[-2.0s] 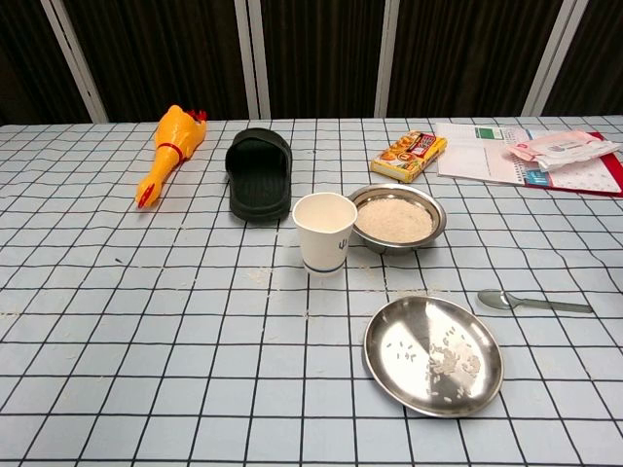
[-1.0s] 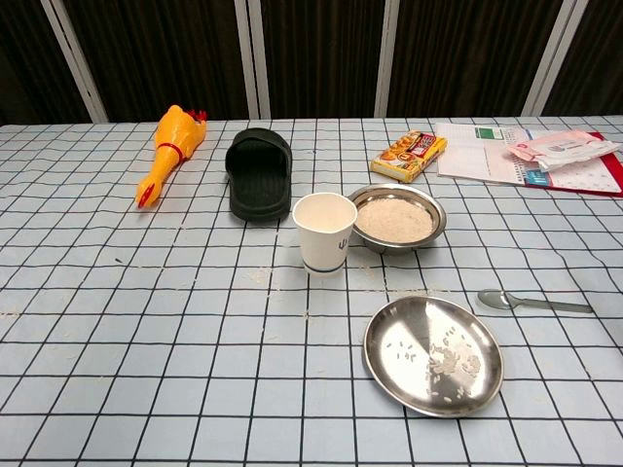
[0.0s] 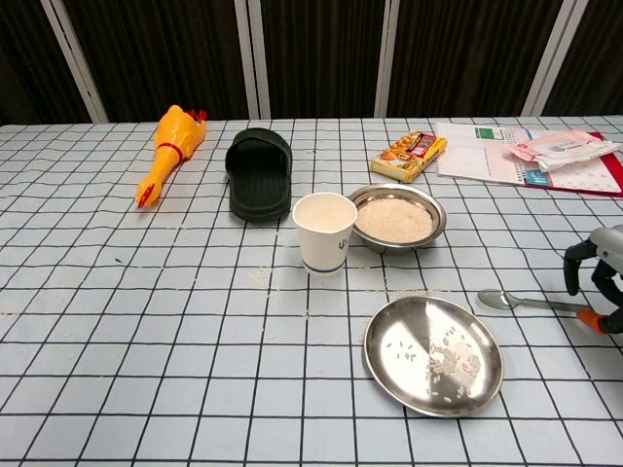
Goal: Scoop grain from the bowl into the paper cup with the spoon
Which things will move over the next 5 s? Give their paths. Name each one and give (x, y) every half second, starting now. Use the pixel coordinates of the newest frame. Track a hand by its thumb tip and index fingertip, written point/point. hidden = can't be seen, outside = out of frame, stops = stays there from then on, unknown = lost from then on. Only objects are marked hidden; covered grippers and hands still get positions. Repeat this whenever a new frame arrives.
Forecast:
clear plastic spoon: (528, 303) (528, 303) (528, 303) (529, 302) (534, 290) (524, 244) (491, 189) (457, 197) (434, 199) (422, 190) (415, 189)
silver robot hand: (579, 314)/(572, 292) (574, 312)/(569, 295) (573, 314)/(568, 298) (571, 315)/(569, 302) (575, 303)/(576, 291) (567, 251)/(568, 240) (533, 188)/(532, 177) (494, 188)/(490, 178) (468, 190)/(462, 182) (454, 180)/(447, 172) (445, 178)/(438, 170)

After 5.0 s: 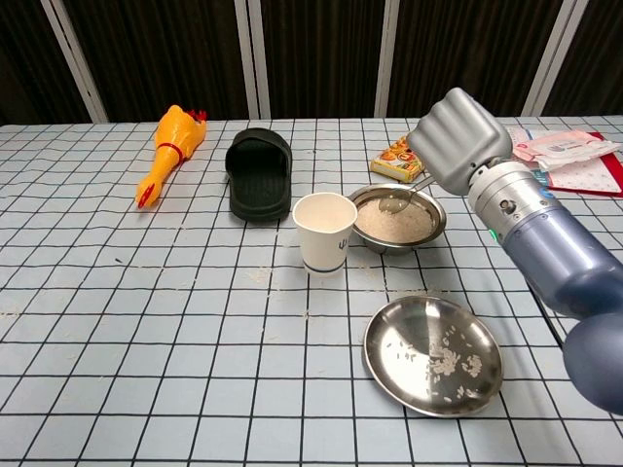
clear plastic spoon: (415, 189) (401, 209) (394, 216) (398, 213) (402, 211) (406, 202) (398, 187) (380, 175) (359, 197) (343, 201) (332, 197)
silver robot hand: (445, 178)/(438, 170) (432, 205)/(425, 196) (427, 214)/(422, 202) (437, 209)/(433, 199) (446, 211)/(444, 200) (452, 203)/(451, 192) (446, 190)/(446, 178) (430, 178)/(429, 166) (410, 200)/(408, 188) (391, 200)/(389, 188) (379, 193)/(376, 183)

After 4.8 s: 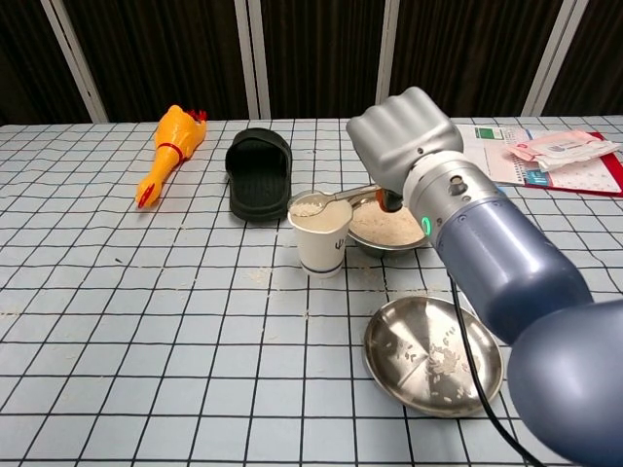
clear plastic spoon: (333, 197) (331, 197) (336, 196) (345, 194) (351, 188) (354, 189) (357, 183) (361, 187) (356, 190) (358, 193) (357, 195)
silver robot hand: (380, 194)/(377, 183) (377, 193)/(375, 183) (383, 193)/(381, 182) (391, 191)/(390, 179) (397, 189)/(395, 177) (400, 190)/(399, 178) (402, 182)/(401, 169) (406, 186)/(405, 174) stops

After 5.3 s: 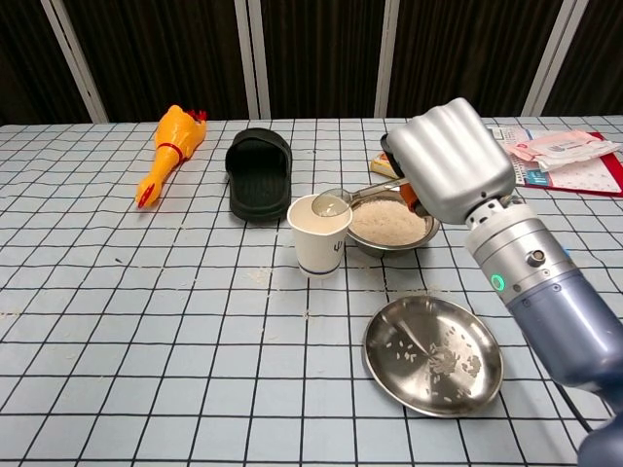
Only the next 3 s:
clear plastic spoon: (355, 196) (345, 183) (380, 226) (417, 298) (448, 322) (467, 324) (470, 327)
silver robot hand: (404, 188)/(401, 176) (392, 178)/(390, 166) (431, 220)/(427, 206) (468, 286)/(463, 273) (505, 307)/(490, 286) (538, 303)/(501, 258) (595, 291)/(531, 198)

